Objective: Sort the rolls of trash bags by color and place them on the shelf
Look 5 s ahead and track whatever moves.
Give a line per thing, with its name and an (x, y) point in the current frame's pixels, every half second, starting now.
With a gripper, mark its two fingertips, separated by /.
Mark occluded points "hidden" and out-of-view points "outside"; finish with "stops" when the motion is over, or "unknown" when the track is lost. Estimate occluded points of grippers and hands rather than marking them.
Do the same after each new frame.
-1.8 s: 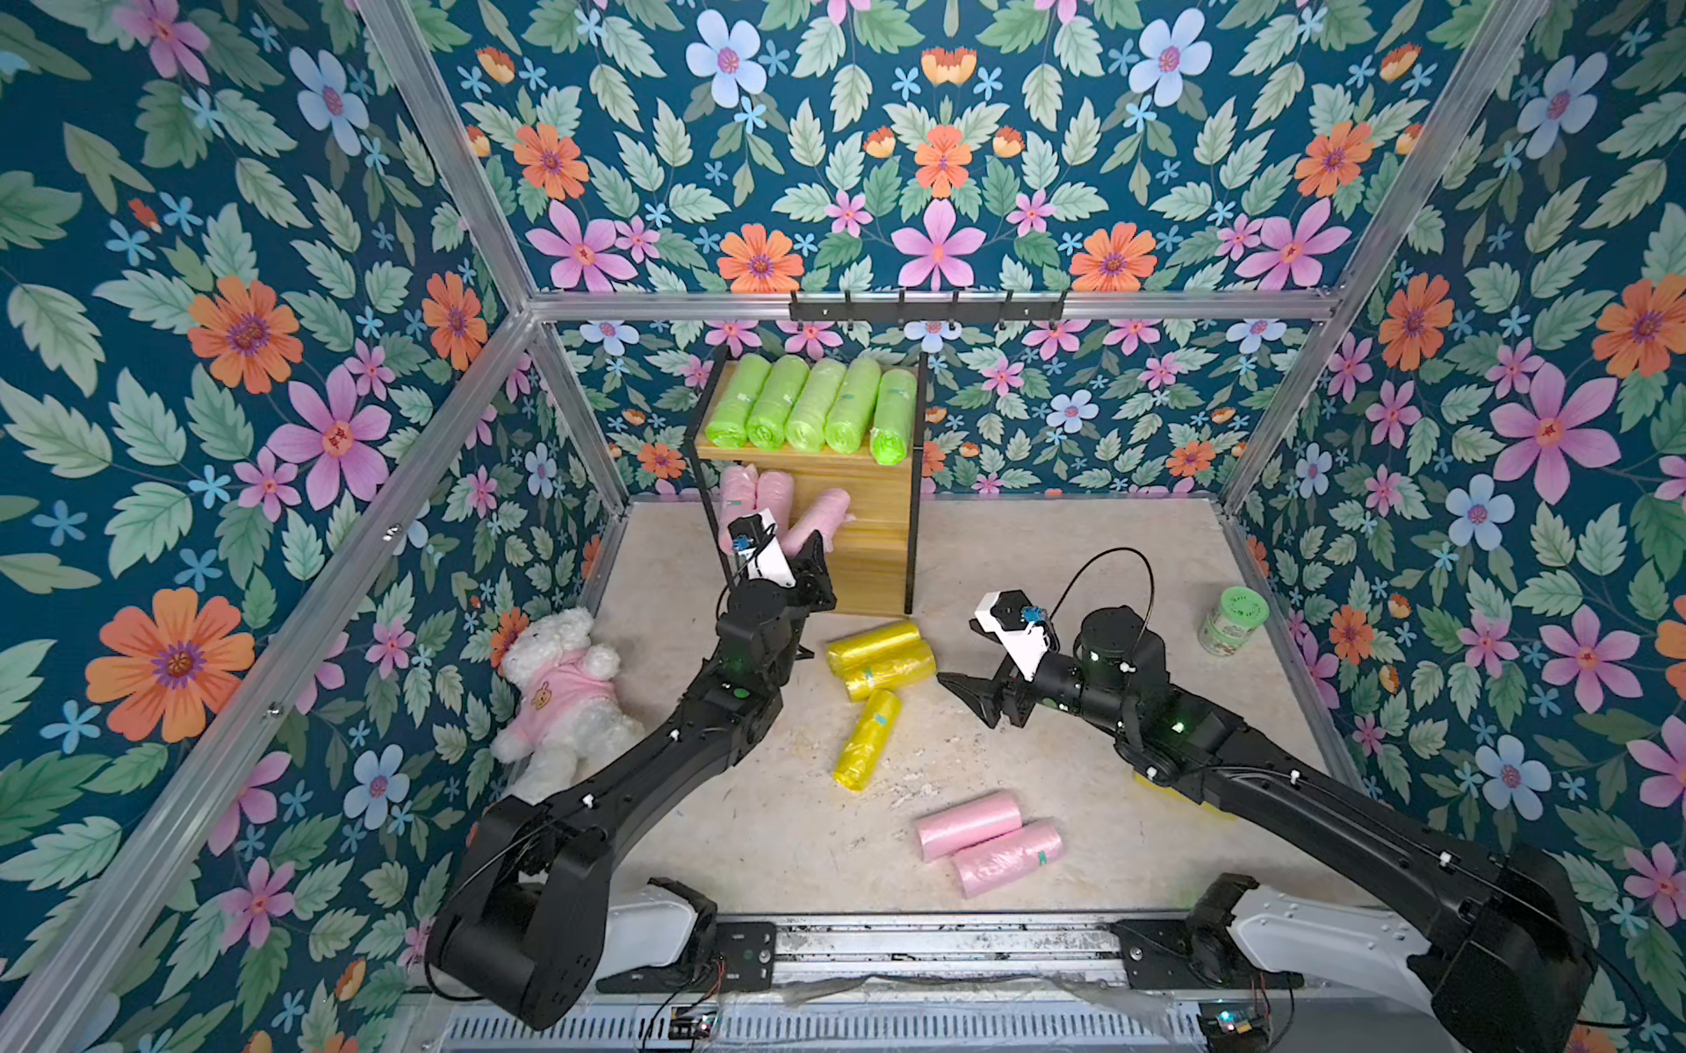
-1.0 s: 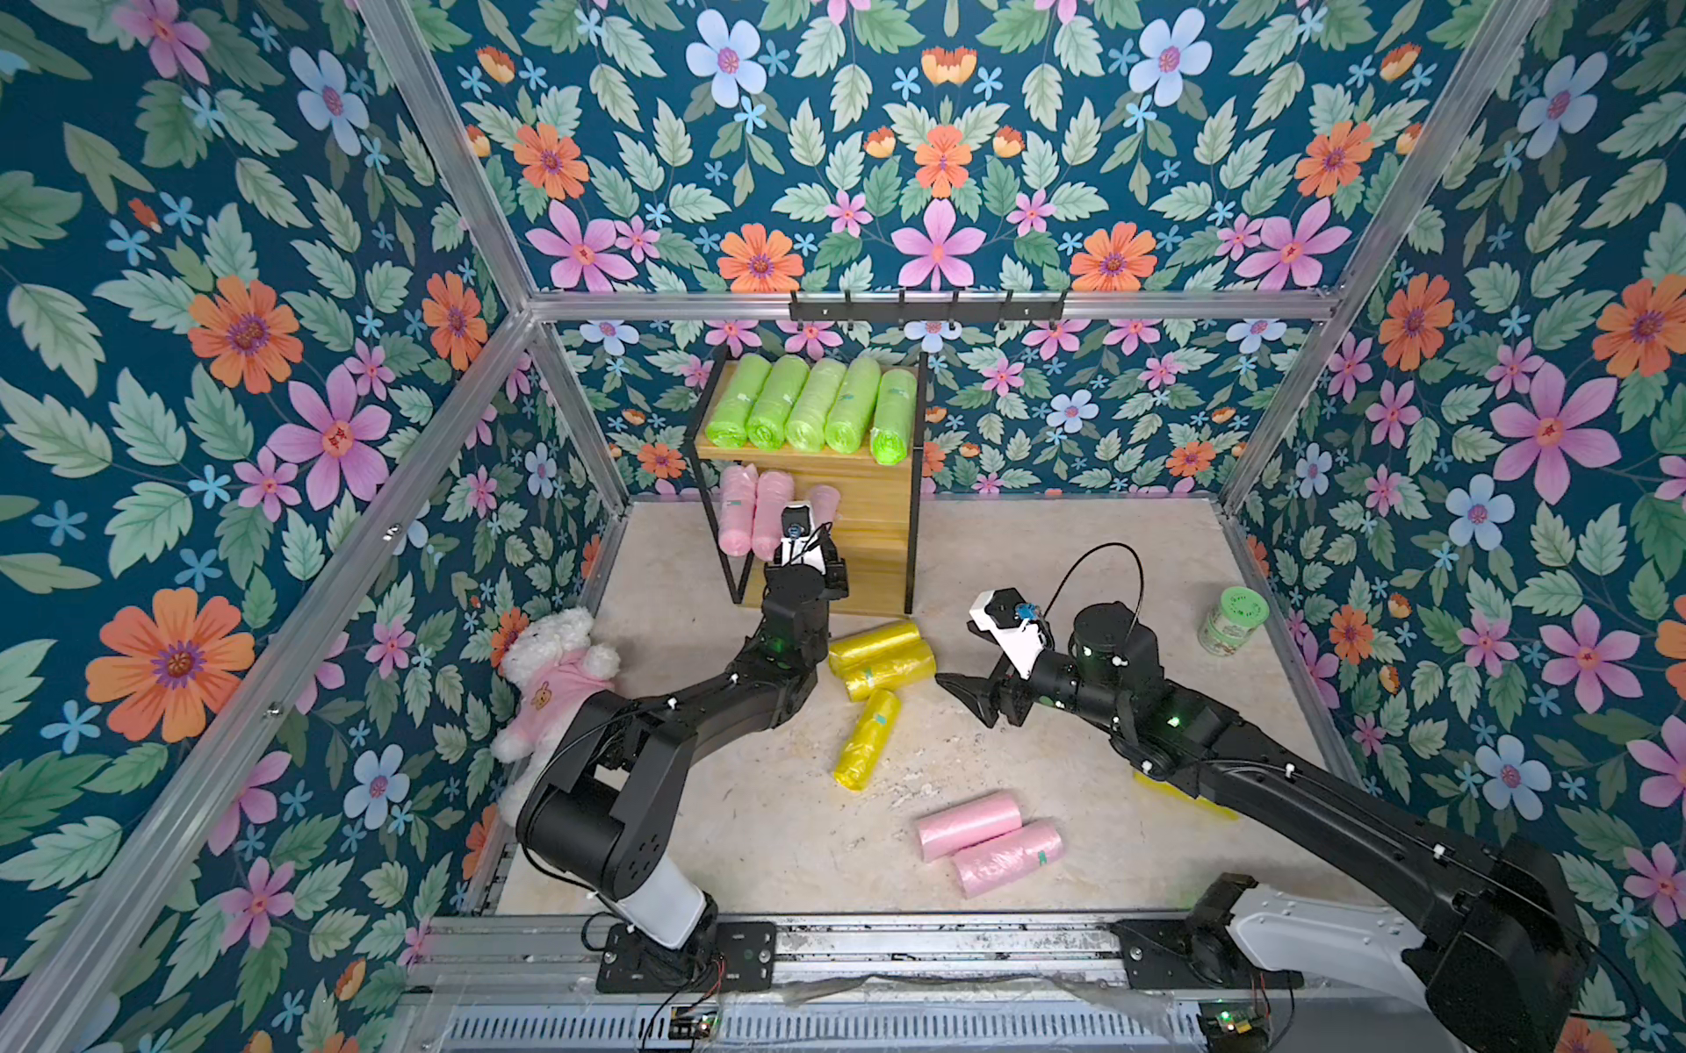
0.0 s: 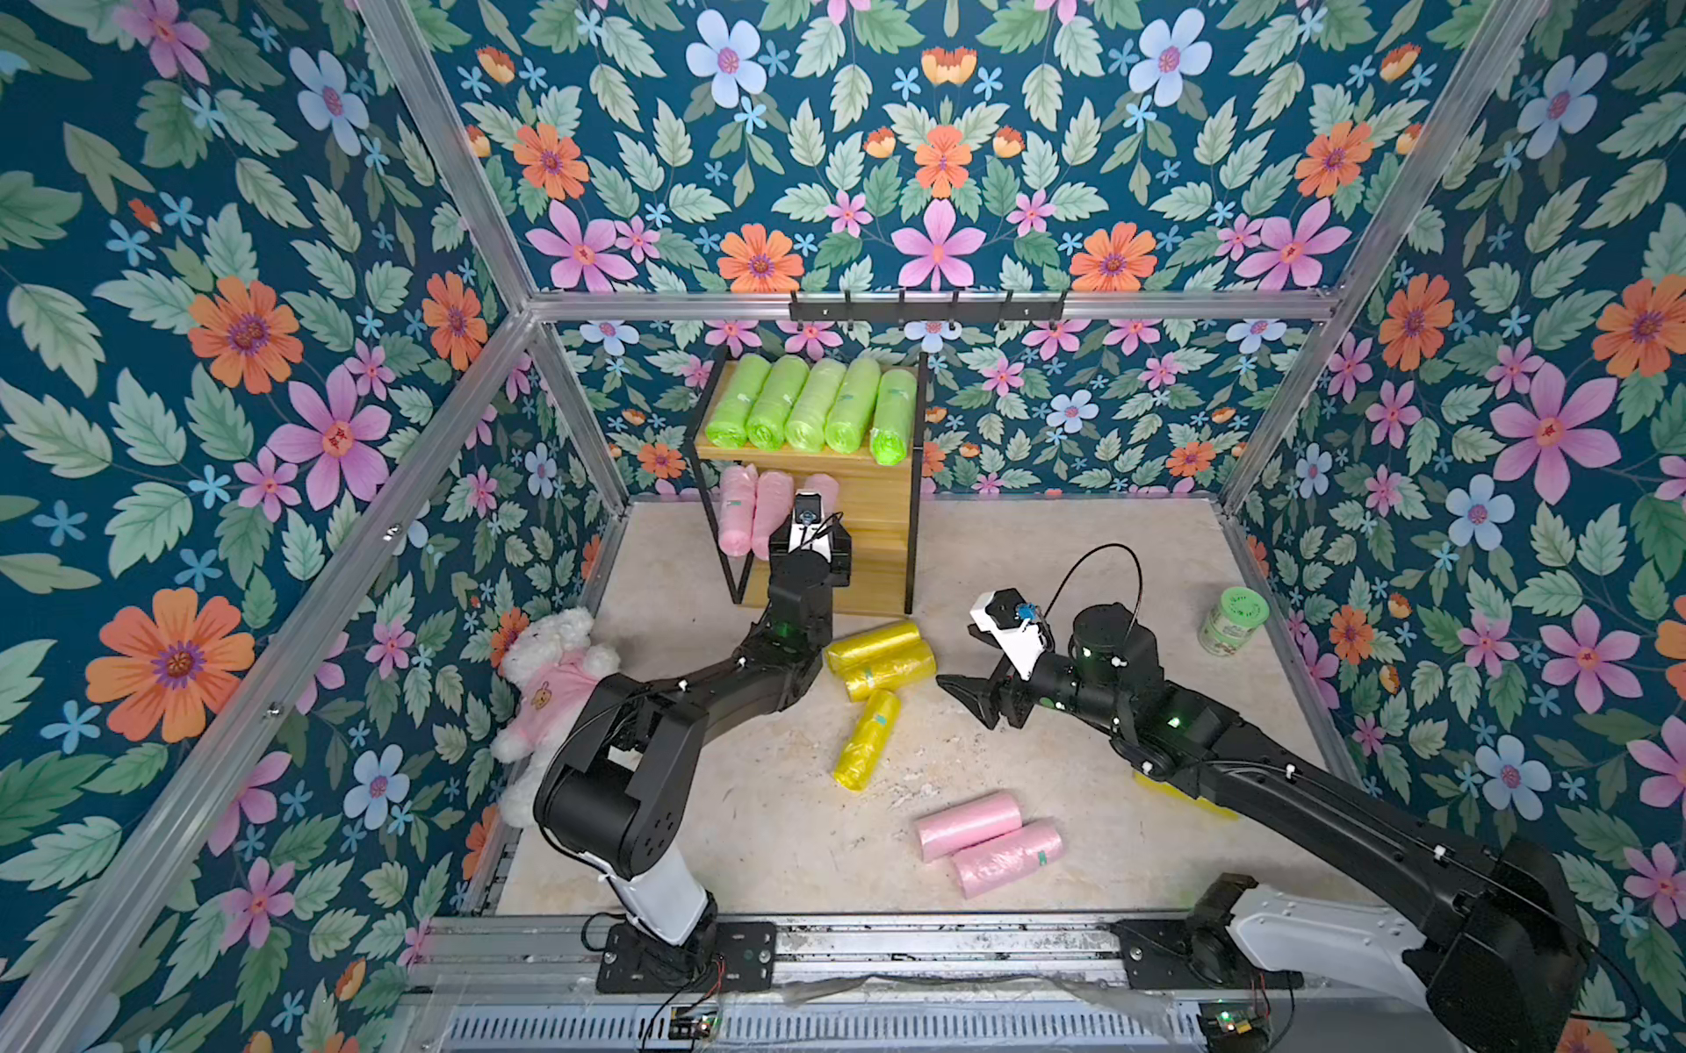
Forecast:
pink trash bag roll: (967, 824) (967, 824) (967, 824) (967, 824) (967, 824) (967, 824) (968, 823) (974, 812) (986, 790) (990, 751) (980, 688)
left gripper: (793, 521)/(840, 524) (793, 530)/(843, 533) (782, 544)/(826, 547) (778, 537)/(818, 540) (781, 555)/(825, 558) (767, 580)/(808, 584) (756, 596)/(794, 601) (757, 600)/(797, 605) (760, 605)/(799, 610) (765, 607)/(803, 612) (774, 604)/(810, 608)
right gripper: (935, 677)/(985, 674) (935, 681)/(985, 678) (935, 684)/(985, 681) (935, 684)/(985, 682) (935, 701)/(981, 697) (937, 788)/(965, 762) (940, 846)/(955, 809) (947, 831)/(964, 801) (958, 808)/(982, 778) (962, 761)/(992, 736) (957, 677)/(989, 666)

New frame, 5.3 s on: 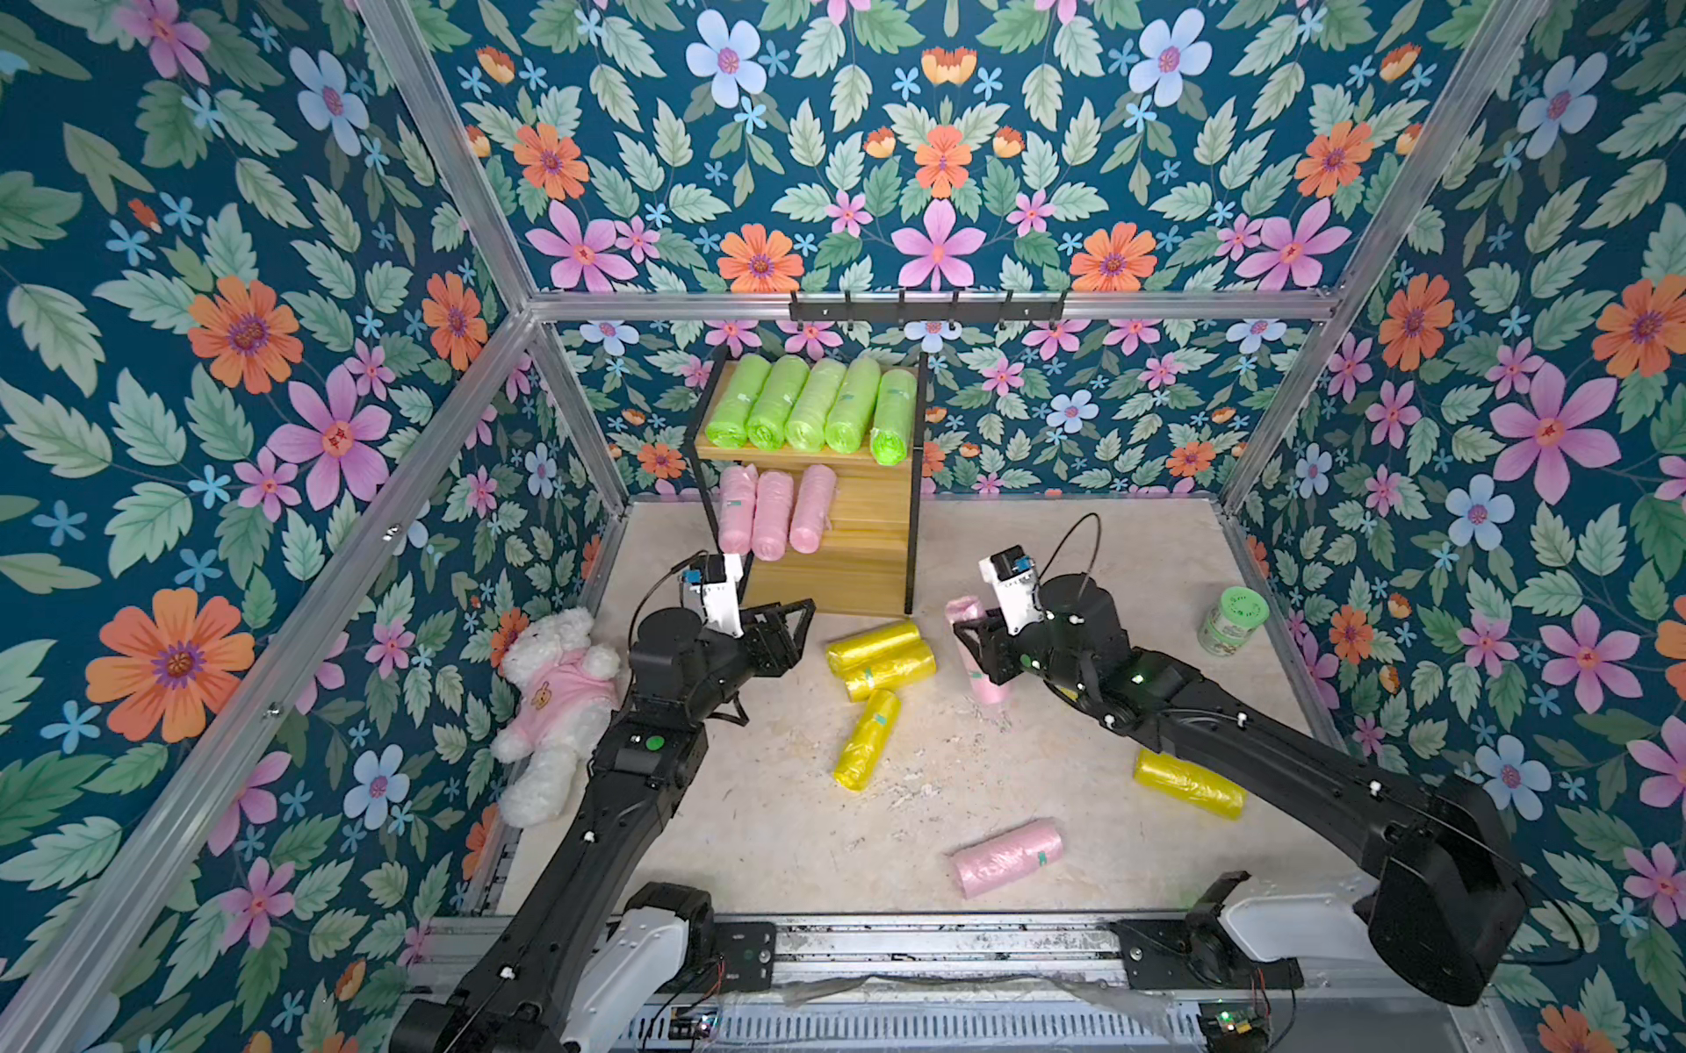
pink trash bag roll: (975, 650) (975, 577) (962, 554) (950, 543) (928, 556) (876, 568) (851, 544) (848, 522) (844, 515) stops
left gripper: (780, 603)/(814, 605) (847, 591)/(879, 594) (885, 578)/(916, 584) (910, 574)/(940, 579) (891, 585)/(917, 590) (849, 594)/(877, 598) (830, 568)/(860, 571) (828, 544)/(861, 547) (825, 534)/(861, 537) stops
right gripper: (954, 627)/(988, 624) (976, 545)/(1003, 555) (973, 521)/(997, 534) (966, 511)/(991, 523) (983, 517)/(1004, 515) (993, 532)/(1021, 530) (987, 546)/(1026, 549) (983, 553)/(1023, 555) (979, 557)/(1020, 558) stops

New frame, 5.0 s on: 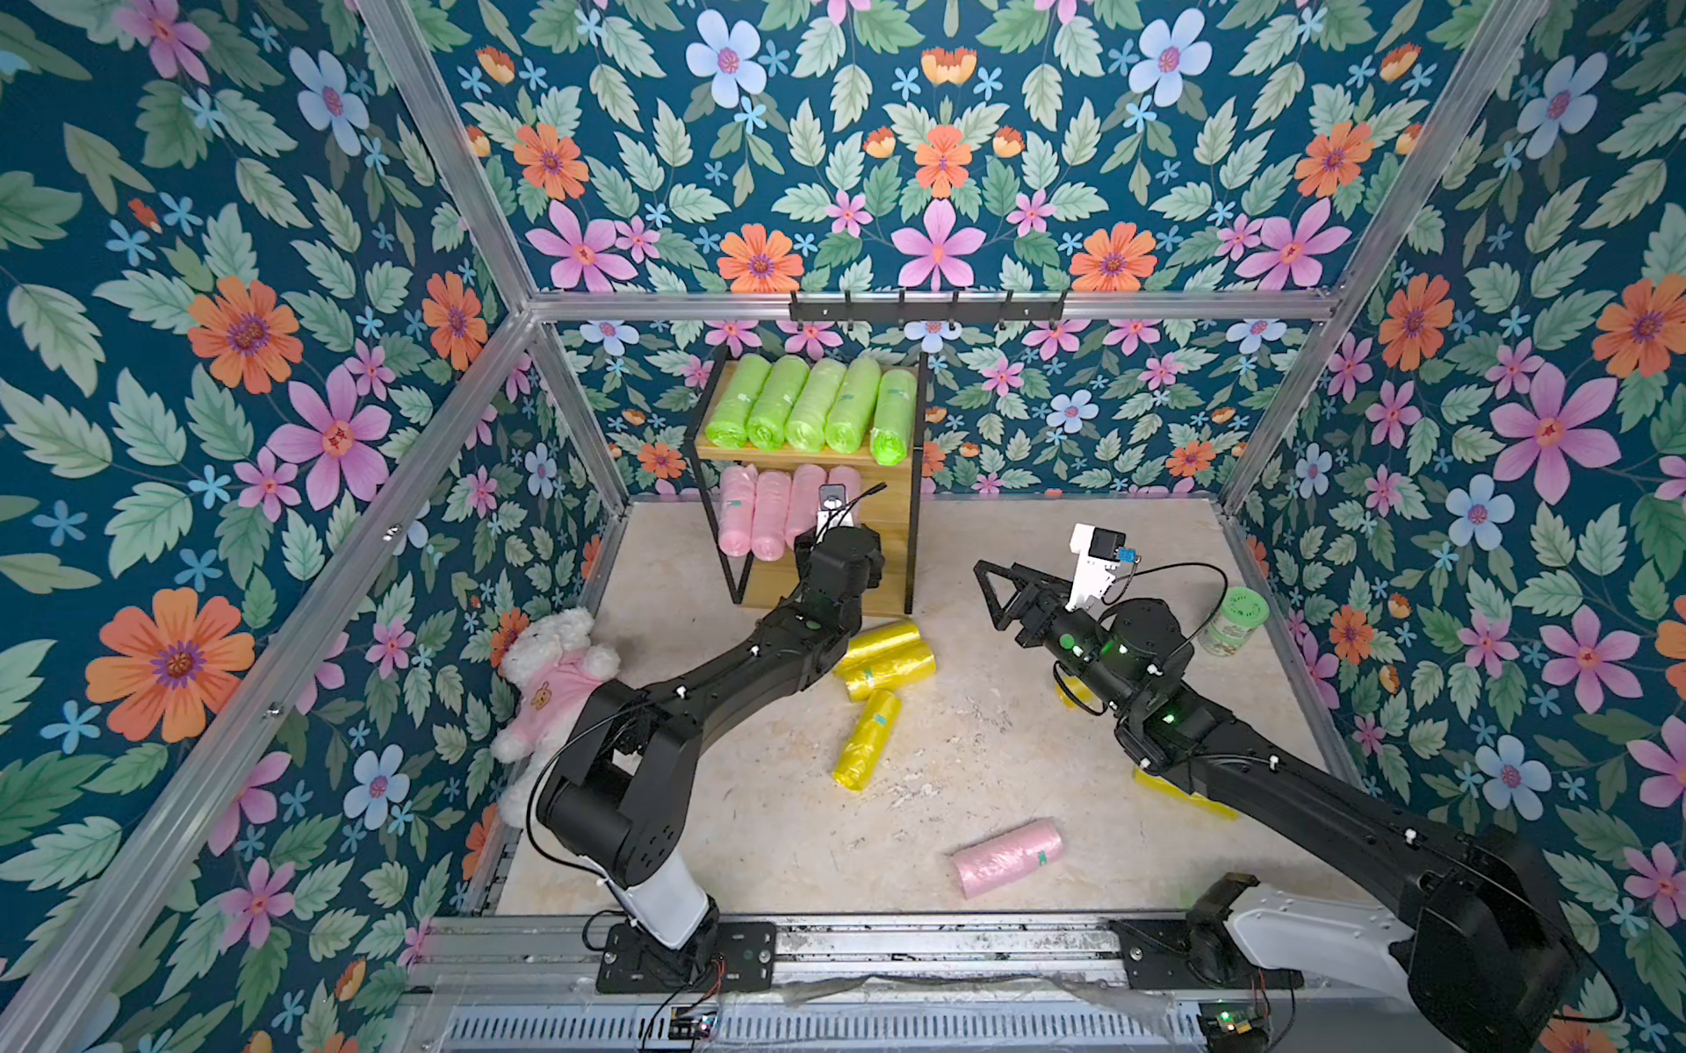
pink trash bag roll: (1006, 856) (1006, 856) (1006, 856) (1006, 856) hidden hidden (992, 731) (969, 631) (956, 573) (945, 545) (935, 540)
left gripper: (819, 524)/(869, 529) (814, 550)/(864, 555) (767, 579)/(806, 584) (764, 595)/(804, 600) (764, 596)/(804, 601) (765, 599)/(805, 604) (773, 596)/(810, 600) (789, 584)/(821, 587) (815, 577)/(844, 580) (855, 574)/(886, 579) (893, 566)/(927, 571)
right gripper: (975, 566)/(1017, 566) (964, 592)/(1009, 587) (914, 758)/(964, 745) (964, 871)/(977, 829) (985, 883)/(996, 843) (983, 843)/(999, 812) (971, 734)/(998, 718) (958, 608)/(991, 610) (960, 544)/(988, 553) (956, 517)/(983, 527) (948, 513)/(977, 521)

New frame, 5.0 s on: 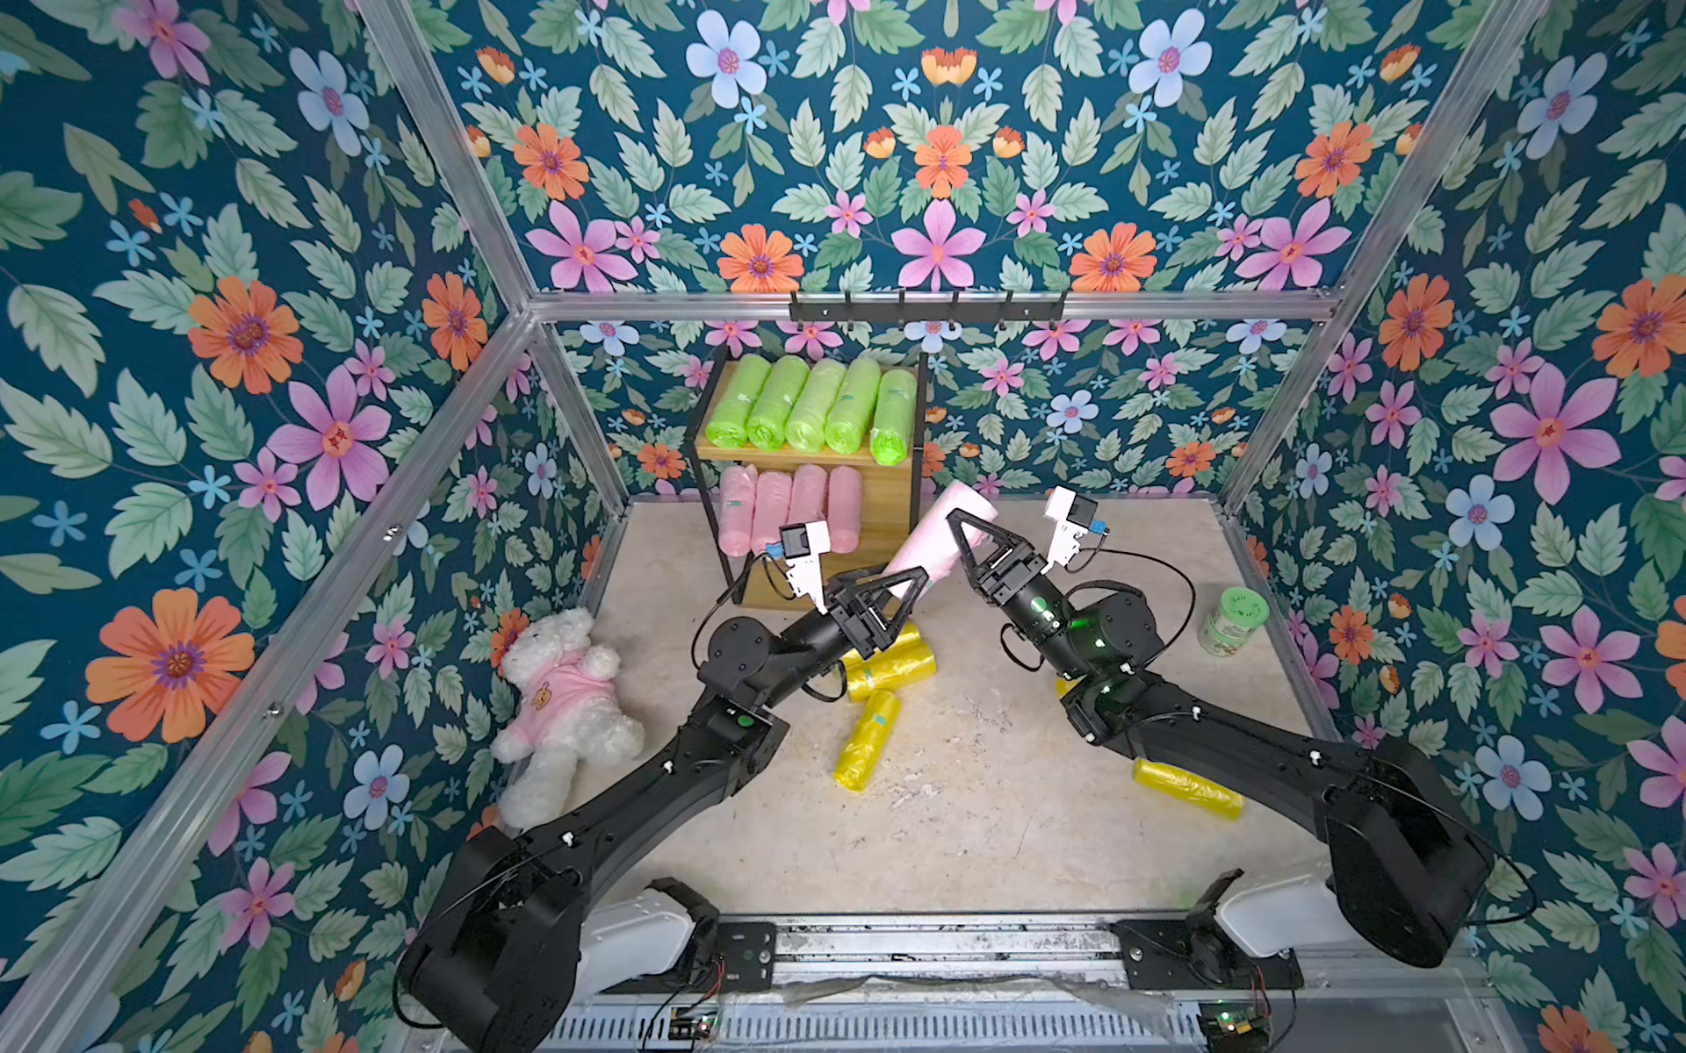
pink trash bag roll: (935, 540) (890, 555) (846, 571) (859, 541) (881, 513) stops
left gripper: (893, 566)/(927, 571) (857, 579)/(889, 583) (822, 592)/(851, 595) (839, 560)/(868, 562) (863, 533)/(893, 535) (860, 526)/(891, 529) (864, 524)/(896, 526) (863, 521)/(897, 524) (858, 524)/(901, 529) (851, 537)/(902, 544) (845, 558)/(891, 563)
right gripper: (948, 513)/(977, 521) (969, 526)/(1000, 529) (991, 540)/(1022, 537) (990, 557)/(1030, 554) (1001, 562)/(1040, 559) (1008, 566)/(1048, 564) (1004, 566)/(1046, 566) (1001, 567)/(1043, 568) (1000, 571)/(1041, 573) (997, 580)/(1038, 581) (991, 593)/(1036, 590)

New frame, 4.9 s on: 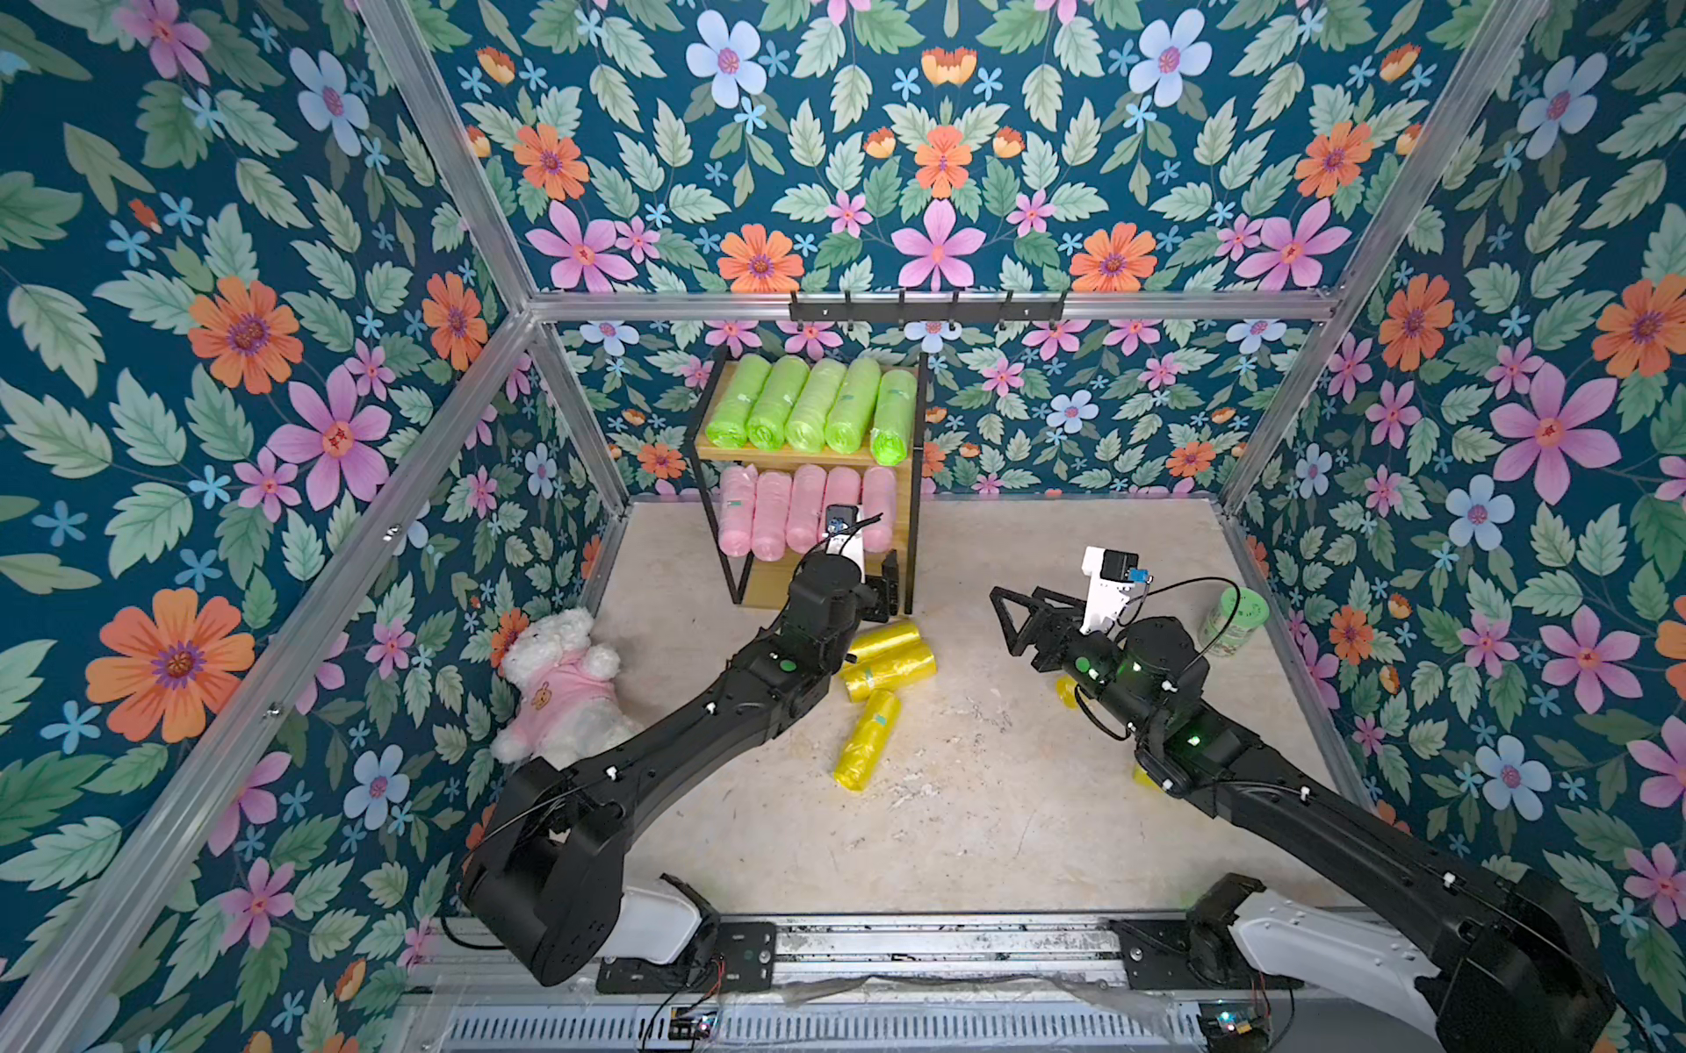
yellow trash bag roll: (867, 740) (867, 740) (867, 740) (867, 740) (867, 740) (870, 738) (875, 734) (914, 679) (933, 674) (936, 666) (946, 654)
left gripper: (846, 553)/(893, 558) (840, 579)/(885, 582) (829, 588)/(874, 591) (827, 606)/(871, 610) (830, 676)/(869, 684) (842, 725)/(878, 734) (848, 740)/(880, 750) (888, 690)/(919, 703) (906, 682)/(940, 695) (905, 677)/(945, 694) (903, 664)/(945, 684)
right gripper: (993, 592)/(1038, 590) (983, 595)/(1027, 592) (974, 598)/(1019, 592) (961, 605)/(1008, 599) (923, 662)/(965, 649) (929, 681)/(970, 669) (935, 679)/(975, 669) (975, 658)/(1006, 650) (962, 645)/(988, 634) (957, 637)/(979, 628) (971, 625)/(989, 617)

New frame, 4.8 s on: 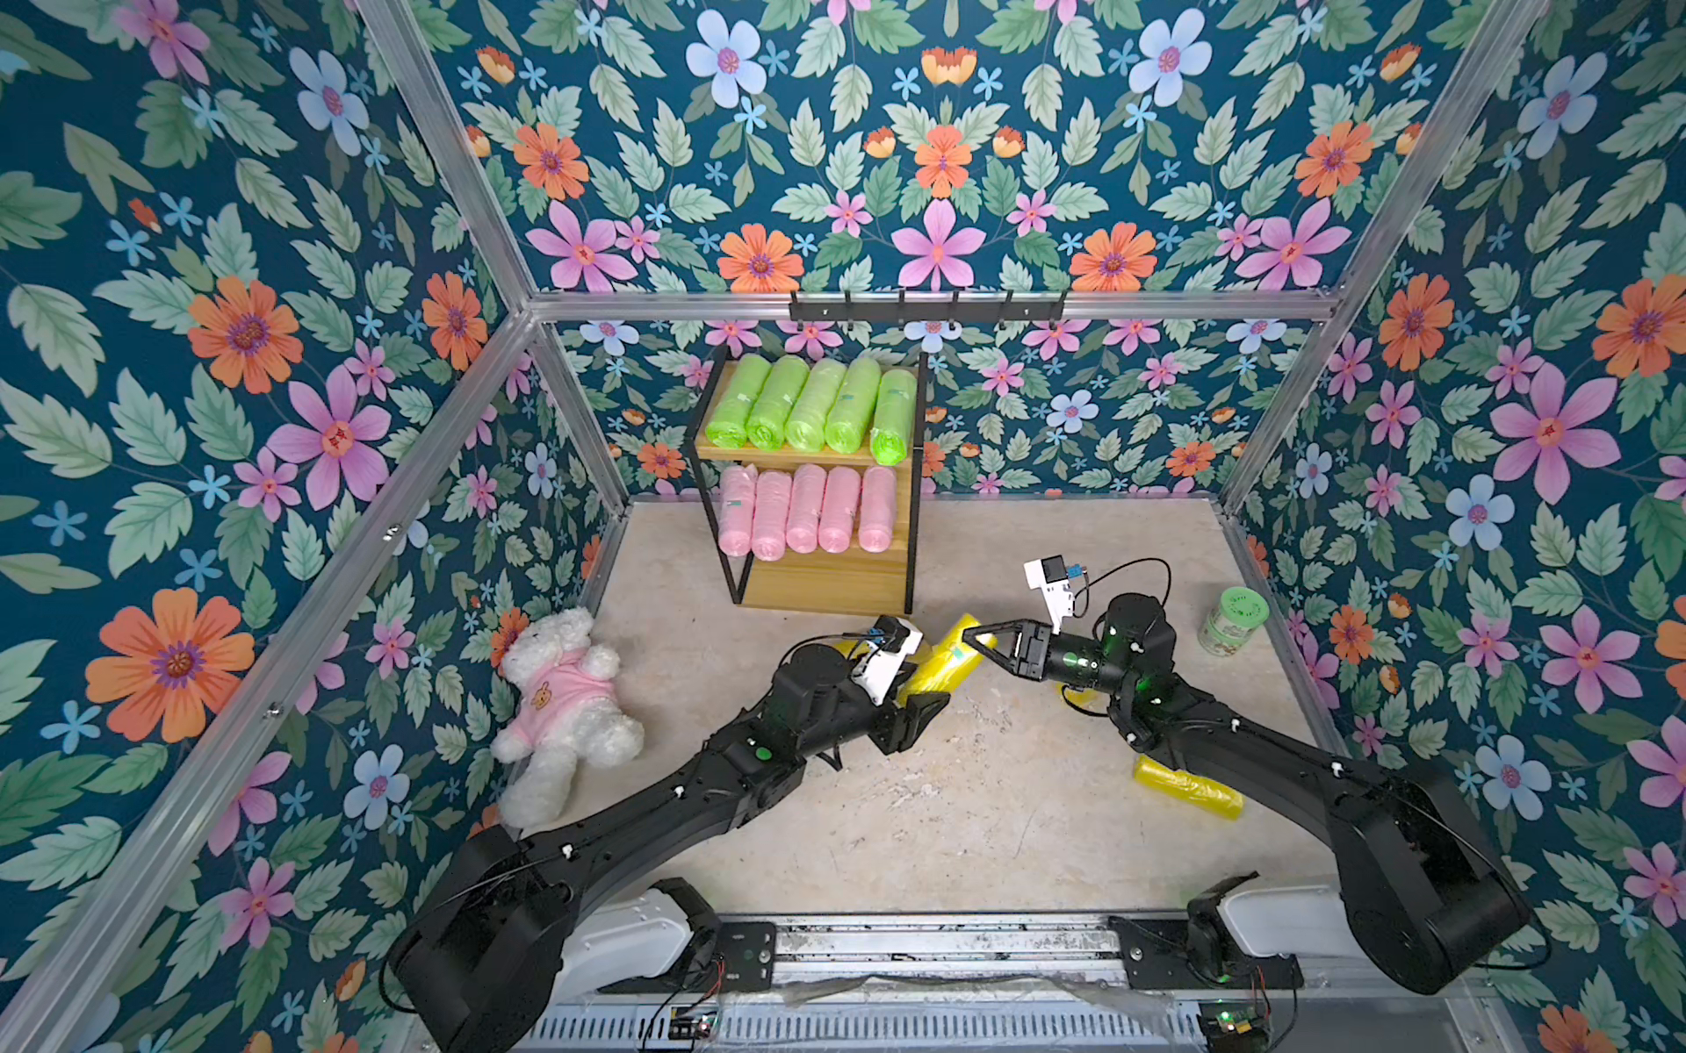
yellow trash bag roll: (940, 663) (954, 640) (940, 621) (937, 623) (903, 623) (821, 620) (766, 613) (756, 598) (759, 584) stops
left gripper: (904, 674)/(951, 695) (901, 650)/(935, 669) (904, 627)/(938, 642) (907, 627)/(936, 639) (877, 627)/(904, 635) (798, 627)/(826, 632) (746, 620)/(775, 623) (738, 603)/(767, 606) (740, 589)/(769, 592) stops
right gripper: (962, 634)/(980, 627) (985, 611)/(1001, 603) (972, 595)/(991, 587) (969, 597)/(989, 587) (972, 597)/(996, 588) (985, 596)/(1017, 589) (990, 597)/(1026, 592) (985, 601)/(1019, 596) (981, 607)/(1013, 601) (971, 614)/(1002, 606) (961, 616)/(992, 608)

